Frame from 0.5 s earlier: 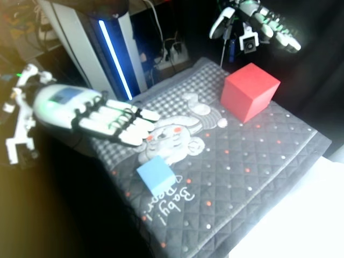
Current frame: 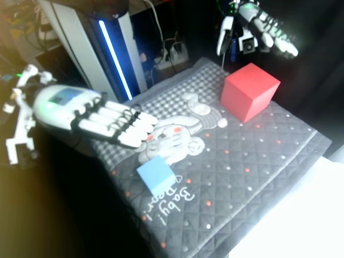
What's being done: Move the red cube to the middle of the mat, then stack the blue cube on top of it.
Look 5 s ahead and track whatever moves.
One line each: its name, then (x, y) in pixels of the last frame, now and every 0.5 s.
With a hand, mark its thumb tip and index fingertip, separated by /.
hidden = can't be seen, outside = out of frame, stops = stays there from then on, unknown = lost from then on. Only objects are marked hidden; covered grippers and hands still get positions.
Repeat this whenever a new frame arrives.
red cube: (249, 92) (247, 88) (245, 85) (243, 81) (225, 93) (207, 105) (192, 114) stops
light blue cube: (157, 176) (157, 176) (157, 176) (157, 176) (157, 176) (157, 176) (157, 176) hidden hidden (164, 119) (172, 92)
left robot hand: (113, 124)/(156, 121) (113, 125)/(156, 123) (112, 127)/(156, 125) (112, 129)/(156, 127) (112, 131)/(155, 130) (112, 133)/(154, 134) (115, 138)/(156, 141) (129, 159)/(167, 158) (140, 156)/(176, 149) (144, 123)/(181, 102) (149, 103)/(184, 72)
right robot hand: (219, 54)/(270, 45) (216, 60)/(260, 53) (213, 67)/(249, 61) (210, 73)/(238, 68) (202, 70)/(237, 70) (195, 66)/(236, 71) (193, 62)/(243, 70) (213, 52)/(280, 56) (227, 47)/(303, 48) (231, 49)/(304, 48) (233, 51)/(304, 49)

